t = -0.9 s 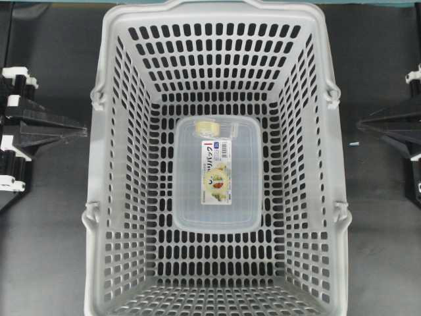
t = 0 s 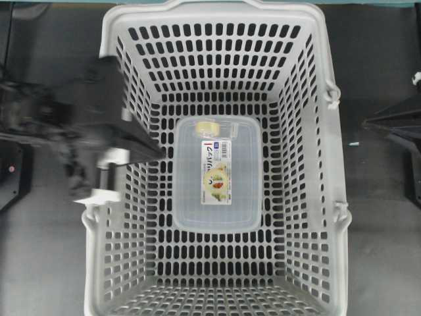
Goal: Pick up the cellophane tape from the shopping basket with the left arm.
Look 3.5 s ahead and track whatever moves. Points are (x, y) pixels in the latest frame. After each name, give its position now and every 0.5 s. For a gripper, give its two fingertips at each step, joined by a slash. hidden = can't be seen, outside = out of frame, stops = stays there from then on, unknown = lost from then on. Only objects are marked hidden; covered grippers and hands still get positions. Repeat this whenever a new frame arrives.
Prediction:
yellowish cellophane tape roll: (216, 181) (216, 181) (216, 181) (216, 181) (216, 181) (224, 179) (226, 168) (223, 163)
left gripper: (164, 152)/(164, 157) (187, 136)/(187, 176) (207, 125)/(207, 192) (212, 132)/(211, 194) (217, 140)/(216, 195) (225, 139)/(225, 193) (229, 144)/(229, 181) (227, 149)/(228, 176)
right gripper: (363, 121)/(363, 125) (362, 111)/(363, 136) (360, 103)/(364, 144) (360, 102)/(363, 143) (360, 102)/(363, 142) (360, 101)/(364, 142) (362, 99)/(368, 140) (365, 97)/(370, 139)

